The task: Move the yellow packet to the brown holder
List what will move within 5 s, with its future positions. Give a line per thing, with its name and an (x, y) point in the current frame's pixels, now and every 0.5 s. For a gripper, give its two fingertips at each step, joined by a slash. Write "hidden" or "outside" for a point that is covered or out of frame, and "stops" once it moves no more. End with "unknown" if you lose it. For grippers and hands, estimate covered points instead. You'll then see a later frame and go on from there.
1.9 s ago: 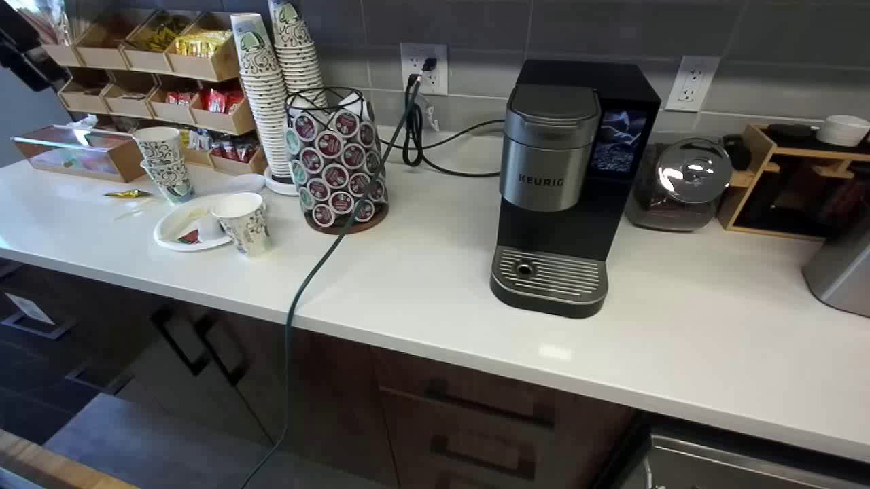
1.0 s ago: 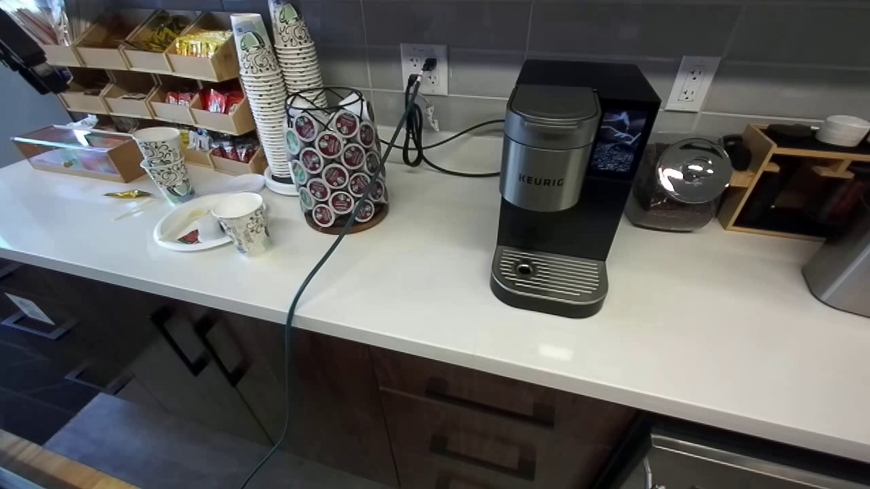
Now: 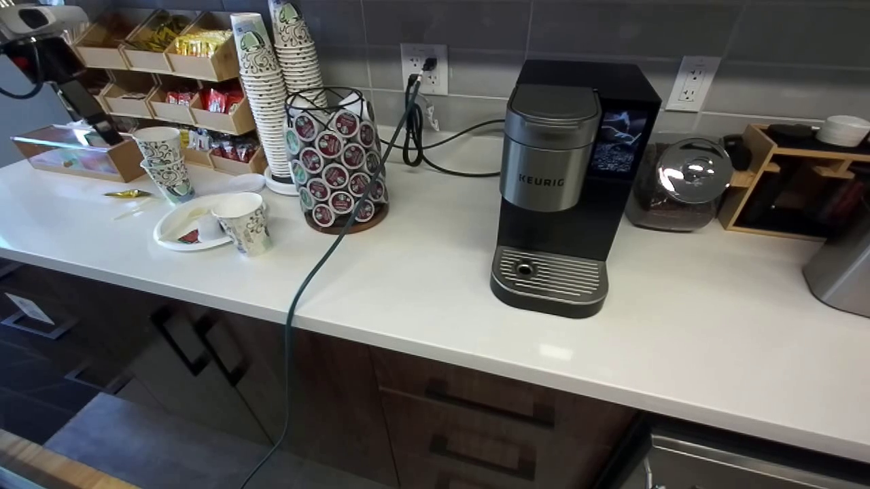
gripper: (118, 144)/(114, 143) (117, 139)/(112, 138) (180, 186)/(166, 183) (199, 197)/(184, 195) (210, 202)/(198, 201) (206, 209)/(193, 209) (215, 204)/(202, 203) (224, 213)/(211, 213) (225, 209)/(213, 209) (230, 209)/(218, 209) (227, 213)/(222, 212)

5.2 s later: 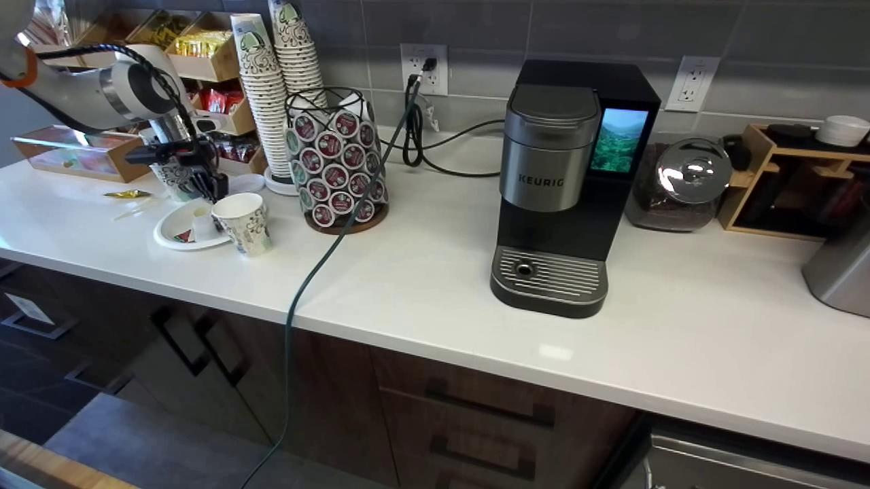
yellow packet: (211, 212) (209, 206) (197, 185) (181, 161) (181, 126) (174, 98) (165, 77) (160, 56) (163, 46) (174, 34) (185, 22)
gripper: (225, 214)/(224, 214) (219, 209)/(219, 209) (191, 181)/(190, 181) (174, 158)/(174, 158) (174, 124)/(174, 124) (164, 97)/(164, 97) (155, 77)/(155, 77) (150, 55)/(150, 54) (150, 53)/(150, 53) (158, 31)/(158, 31) (160, 24)/(160, 24)

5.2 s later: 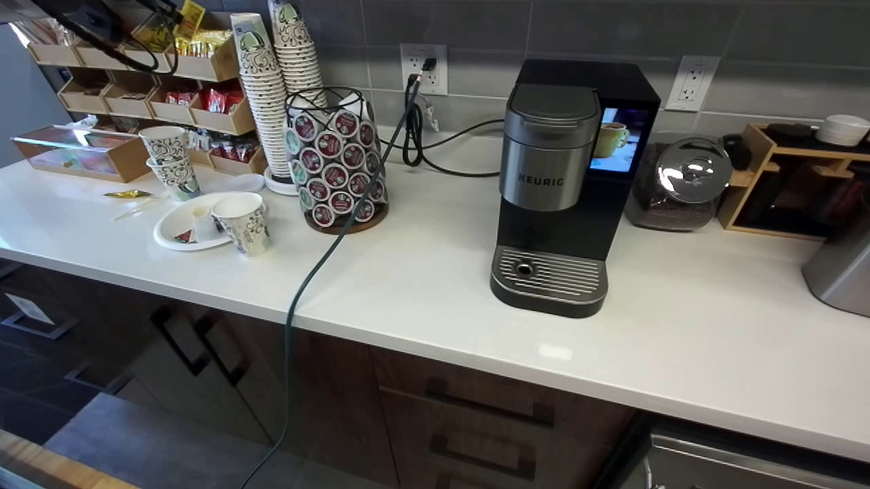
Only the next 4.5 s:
yellow packet: (189, 18) (181, 19) (172, 20) (174, 30) (184, 34) (190, 38) (194, 42) stops
gripper: (179, 21)/(179, 21) (170, 17)/(170, 17) (162, 21)/(162, 21) (166, 32)/(166, 32) (176, 35)/(175, 35) (183, 43)/(183, 43) (186, 45)/(178, 41) (184, 44)/(161, 28) (144, 38)/(104, 18) (83, 51)/(29, 34)

